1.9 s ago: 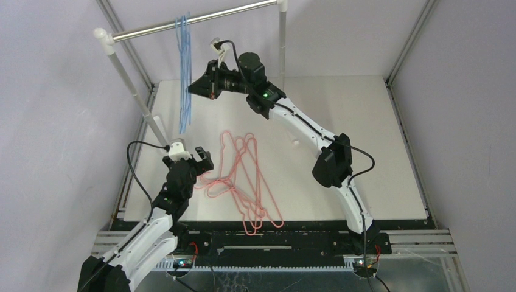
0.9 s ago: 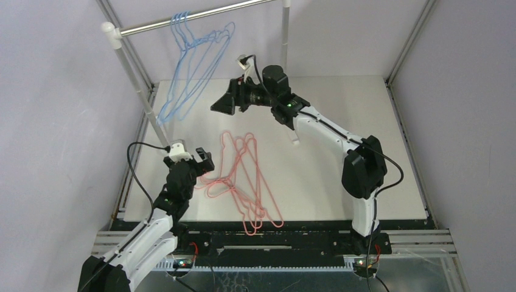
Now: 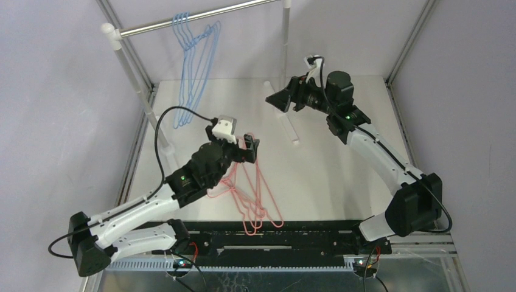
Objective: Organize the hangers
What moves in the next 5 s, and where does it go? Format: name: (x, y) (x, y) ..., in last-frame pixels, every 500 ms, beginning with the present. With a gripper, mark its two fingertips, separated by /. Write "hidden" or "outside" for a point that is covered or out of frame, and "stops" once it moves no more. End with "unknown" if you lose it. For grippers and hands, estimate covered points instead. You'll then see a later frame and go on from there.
blue wire hanger: (200, 68) (199, 68) (196, 67) (187, 69) (176, 72) (161, 78) (146, 84) (140, 85) (147, 79) (149, 79) (150, 83)
blue wire hanger: (195, 69) (194, 68) (193, 67) (184, 69) (174, 72) (159, 79) (143, 85) (138, 86) (144, 80) (146, 80) (147, 83)
blue wire hanger: (190, 70) (191, 69) (190, 68) (181, 70) (172, 73) (157, 79) (141, 86) (135, 86) (141, 81) (143, 82) (145, 84)
robot's left gripper: (234, 133)/(258, 139) (245, 82)/(273, 87) (226, 45)/(255, 49) (221, 39)/(249, 40) (189, 41)/(217, 37) (169, 43)/(197, 36) (151, 46)/(179, 37) (139, 59)/(166, 48) (153, 55)/(182, 52) (195, 87)/(220, 91) (207, 131)/(230, 133)
robot's right gripper: (267, 98)/(278, 94) (283, 94)/(294, 91) (289, 94)/(300, 90) (294, 95)/(305, 92) (293, 101)/(303, 98) (290, 103)/(300, 100) (287, 106)/(296, 103) (282, 110)/(292, 107) (284, 115)/(296, 112) (284, 121)/(298, 117) (261, 163)/(270, 157)

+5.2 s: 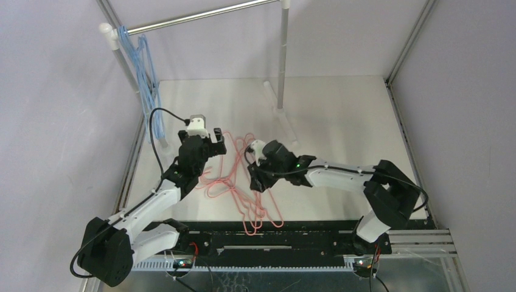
pink wire hanger: (249, 186) (248, 186) (245, 186) (245, 186) (245, 186) (247, 182) (258, 162) (271, 140) (253, 83) (234, 50) (221, 43)
robot's left gripper: (200, 138)/(223, 137) (196, 146)/(218, 143) (190, 150)/(212, 146) (187, 151)/(209, 145) stops
robot's right gripper: (251, 188)/(257, 181) (249, 199)/(254, 194) (244, 199)/(249, 194) (243, 199)/(251, 191) (237, 200)/(243, 193) (241, 193)/(241, 193) (252, 168)/(252, 168) (265, 152)/(265, 152) (251, 74)/(251, 74) (235, 55)/(235, 55) (219, 47)/(219, 47)

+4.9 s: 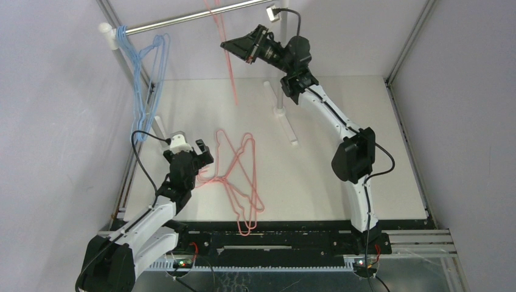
pink wire hanger: (223, 40) (204, 56) (195, 66) (197, 67) (200, 68) (195, 66) (187, 69) (186, 69) (189, 68) stops
pink wire hanger: (230, 174) (230, 174) (230, 174) (230, 174) (230, 174) (230, 174) (230, 174) (231, 172) (247, 149) (260, 121) (252, 81)
robot's right gripper: (221, 45)/(221, 45) (204, 60)/(204, 60) (195, 72)/(198, 71) (218, 96)/(228, 92) (246, 127)/(260, 121) (236, 187)/(246, 177) (240, 198)/(248, 190) (242, 194)/(242, 194) (255, 165)/(255, 165) (262, 142)/(262, 142) (262, 106)/(262, 106)

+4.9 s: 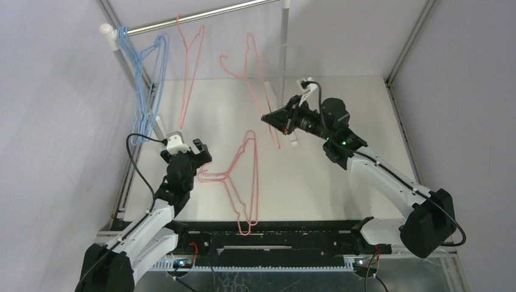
pink wire hanger: (254, 87) (243, 58) (224, 55) (221, 59) (221, 62) (217, 63) (213, 62) stops
pink wire hanger: (239, 177) (239, 177) (239, 177) (239, 177) (239, 177) (239, 177) (239, 177) (236, 176) (248, 163) (262, 139) (261, 97)
robot's right gripper: (263, 116)/(263, 116) (250, 83)/(250, 83) (228, 75)/(228, 75) (231, 89)/(238, 87) (246, 109)/(265, 102) (250, 162)/(268, 151) (236, 197)/(249, 186) (237, 200)/(243, 195) (242, 195)/(242, 195) (266, 153)/(266, 153) (267, 118)/(267, 118)

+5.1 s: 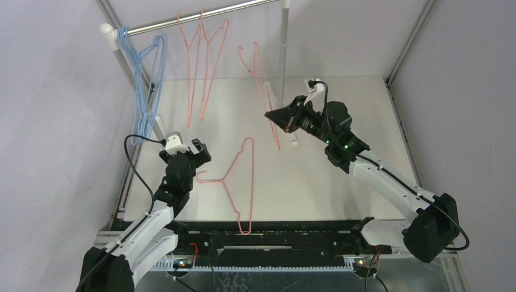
pink wire hanger: (261, 91) (251, 61) (231, 57) (233, 59) (235, 62) (232, 63) stops
pink wire hanger: (236, 185) (236, 185) (236, 185) (236, 185) (236, 185) (236, 185) (236, 185) (239, 183) (259, 172) (281, 150) (288, 143)
robot's right gripper: (267, 113)/(267, 113) (256, 81)/(256, 81) (237, 72)/(237, 72) (230, 85)/(236, 84) (249, 106)/(264, 102) (240, 184)/(257, 171) (230, 205)/(242, 192) (233, 203)/(235, 201) (255, 194)/(255, 194) (284, 163)/(284, 163) (296, 144)/(296, 144)

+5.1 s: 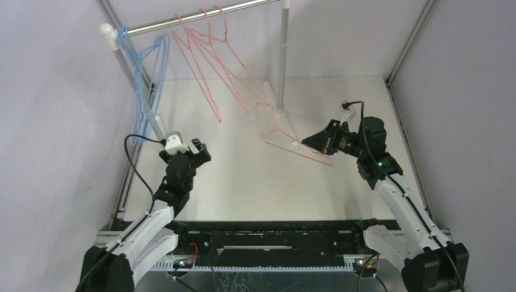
pink wire hanger: (289, 140) (291, 180) (285, 199) (285, 199) (286, 200) (288, 203) (293, 200) (299, 185) (297, 184) (302, 180) (302, 180)
robot's right gripper: (303, 141)/(303, 141) (309, 146)/(309, 146) (292, 181)/(300, 178) (288, 211)/(299, 205) (283, 211)/(293, 205) (275, 206)/(275, 206) (287, 182)/(287, 182) (297, 172)/(297, 172) (305, 154)/(305, 154) (304, 164)/(315, 165) (312, 184)/(324, 185)

